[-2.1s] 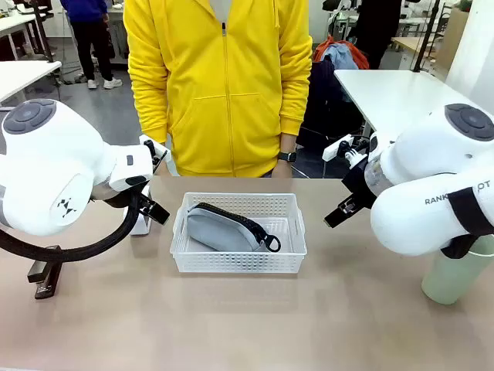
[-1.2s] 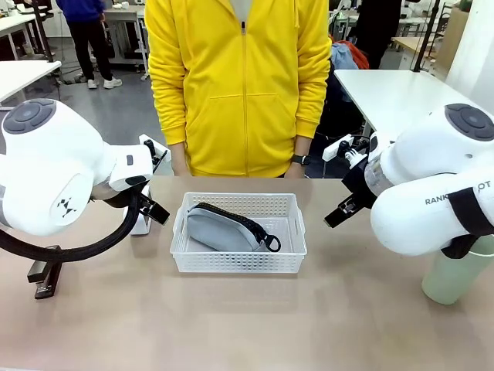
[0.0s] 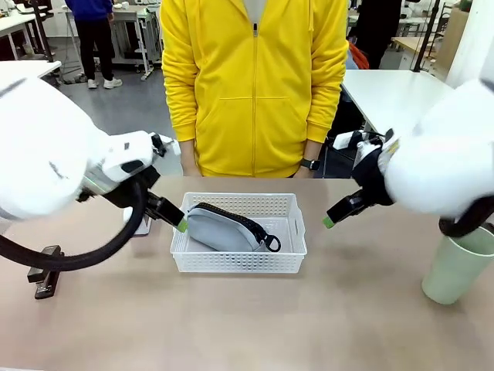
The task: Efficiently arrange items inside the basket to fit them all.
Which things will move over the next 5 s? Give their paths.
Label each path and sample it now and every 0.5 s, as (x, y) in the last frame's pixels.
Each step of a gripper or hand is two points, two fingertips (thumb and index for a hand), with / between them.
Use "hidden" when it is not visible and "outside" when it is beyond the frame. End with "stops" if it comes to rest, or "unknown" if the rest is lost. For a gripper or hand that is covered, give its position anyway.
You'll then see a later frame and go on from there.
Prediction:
gray zippered pouch: (228, 230) (228, 230) (228, 230) (244, 230) (260, 230) (272, 230) stops
hand on the left: (205, 184)/(199, 194) (206, 180)/(201, 190) (212, 169)/(206, 178) (233, 178)/(226, 189) (254, 186)/(246, 199) (262, 191)/(253, 205) (215, 181)/(209, 193) (189, 181)/(184, 191) (178, 186)/(172, 196) (178, 188)/(171, 197) (189, 186)/(183, 196)
hand on the right: (289, 185)/(293, 195) (286, 175)/(290, 185) (249, 188)/(254, 195) (257, 199)/(265, 205) (265, 210)/(276, 215) (273, 215)/(286, 219) (282, 191)/(289, 199) (283, 183)/(288, 193) (278, 185)/(283, 196) (279, 187)/(283, 196) (284, 187)/(289, 197)
robot's left gripper: (184, 228)/(158, 215) (121, 148)/(112, 168) outside outside outside outside (50, 125)/(19, 159) (99, 168)/(52, 175) (146, 159)/(109, 163) stops
robot's right gripper: (354, 210)/(327, 222) (423, 169)/(422, 145) outside outside outside stops

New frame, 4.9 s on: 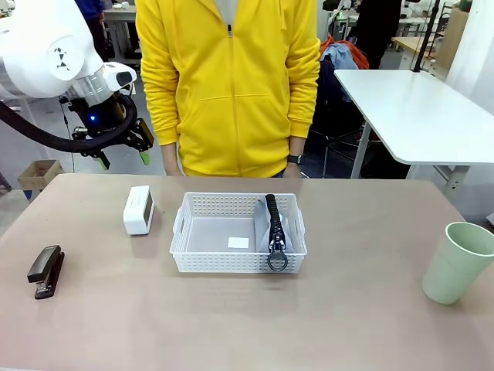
white digital clock: (139, 210) (139, 210) (139, 210) (139, 210) (139, 210) (140, 210) (134, 205) (104, 214) (98, 240) (100, 237) (159, 202)
hand on the left: (184, 186)/(178, 196) (205, 185)/(200, 195) (219, 182)/(214, 192) stops
hand on the right: (281, 187)/(286, 197) (297, 185)/(302, 195) (306, 185)/(311, 195) (303, 185)/(307, 195) (302, 185)/(306, 195) stops
robot's left gripper: (146, 162)/(109, 166) (150, 185)/(113, 190) (154, 208)/(119, 213) (157, 212)/(124, 217) (149, 219)/(141, 221) (147, 218)/(141, 219) (147, 212)/(128, 216) (122, 224)/(102, 224) (116, 251)/(98, 247) (118, 247)/(99, 244) (183, 205)/(165, 198)

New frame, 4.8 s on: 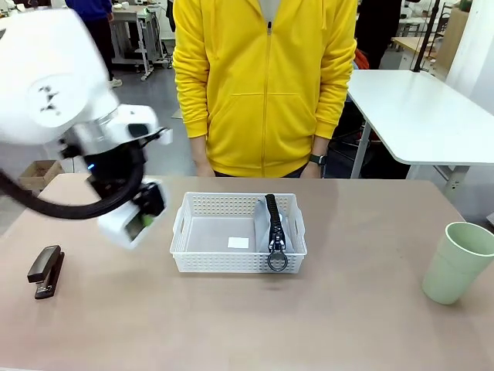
white digital clock: (133, 213) (199, 186) (211, 211) (215, 226) (211, 230) (214, 231) (214, 231) (214, 231) (214, 231) (216, 237) (217, 243)
hand on the left: (217, 181)/(211, 192) (217, 181)/(211, 192) outside outside outside outside outside (225, 161)/(218, 168) (209, 203)/(195, 223) (206, 195)/(194, 214) (206, 172)/(199, 184)
hand on the right: (298, 184)/(303, 194) (299, 185)/(303, 195) (299, 185)/(303, 195) (298, 185)/(303, 195) (298, 185)/(303, 195) (299, 185)/(303, 195) (296, 182)/(299, 192) (262, 156)/(256, 164) (243, 183)/(239, 202) (244, 179)/(243, 196) (248, 162)/(251, 174)
robot's left gripper: (150, 226)/(131, 220) (212, 198)/(197, 191) (228, 229)/(214, 222) (225, 238)/(212, 229) (221, 244)/(208, 235) (225, 242)/(207, 229) (227, 229)/(203, 216) (201, 181)/(178, 175) (69, 127)/(70, 147) outside outside/(3, 199)

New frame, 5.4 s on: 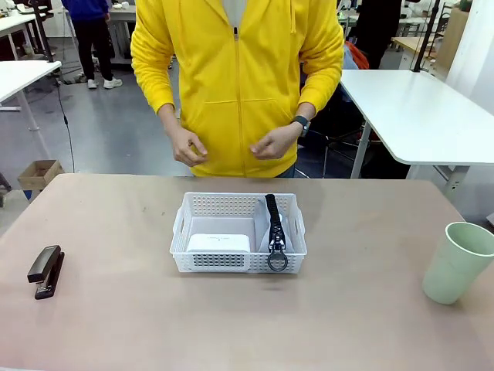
hand on the left: (206, 153)/(203, 161) (184, 184)/(179, 194) (178, 189)/(172, 198) (181, 188)/(174, 198) (189, 187)/(184, 196) (205, 185)/(199, 195) (214, 184)/(208, 194) stops
hand on the right: (252, 149)/(256, 157) (282, 184)/(286, 194) (283, 187)/(287, 197) (284, 188)/(288, 197) (288, 188)/(293, 197) (298, 187)/(303, 196) stops
robot's left gripper: outside/(1, 200) outside/(1, 200) outside/(3, 208) (35, 200)/(2, 224) (37, 236)/outside (39, 231)/outside (44, 233)/outside (67, 252)/(20, 264) (73, 273)/(27, 282) (65, 276)/(26, 283) (53, 278)/(45, 279)

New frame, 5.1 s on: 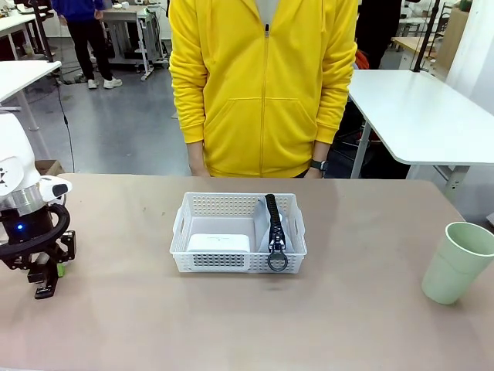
black stapler: (46, 271) (45, 269) (55, 237) (45, 190) (39, 228) (36, 239) (48, 233) (145, 197) (182, 201) (219, 205) (221, 217)
robot's left gripper: (61, 275)/(36, 279) (56, 273)/(39, 276) (64, 256)/(47, 260) (65, 176)/(52, 180) (50, 236)/(48, 234) (51, 245)/(49, 243) (59, 240)/(56, 237) (156, 204)/(151, 199) (209, 199)/(205, 193) (224, 213)/(219, 207) (226, 226)/(221, 220)

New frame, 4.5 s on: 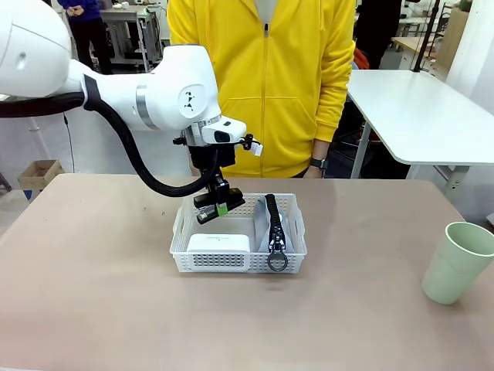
black stapler: (219, 205) (221, 217) (222, 224) (222, 227) (222, 227) (222, 227) (222, 227) (222, 229) (224, 237) stops
hand on the left: (211, 185)/(206, 195) (211, 185)/(206, 195) (211, 185)/(206, 195) (211, 185)/(206, 195) (211, 185)/(206, 195) (213, 180)/(207, 190) (207, 181)/(206, 192) (207, 199)/(201, 213) (211, 217)/(196, 236) (213, 202)/(190, 223) (207, 174)/(197, 181)
hand on the right: (301, 185)/(305, 196) (301, 185)/(305, 196) (301, 185)/(304, 196) (300, 185)/(304, 196) (300, 185)/(304, 196) (287, 177)/(292, 188) (263, 169)/(259, 194) (249, 184)/(246, 215) (251, 211)/(253, 241) (251, 194)/(249, 228) (262, 169)/(263, 184)
robot's left gripper: (224, 213)/(219, 207) (226, 226)/(221, 220) (226, 231)/(221, 224) (229, 235)/(217, 219) (231, 227)/(219, 213) (194, 170)/(188, 168) (56, 174)/(68, 183) outside/(9, 219) stops

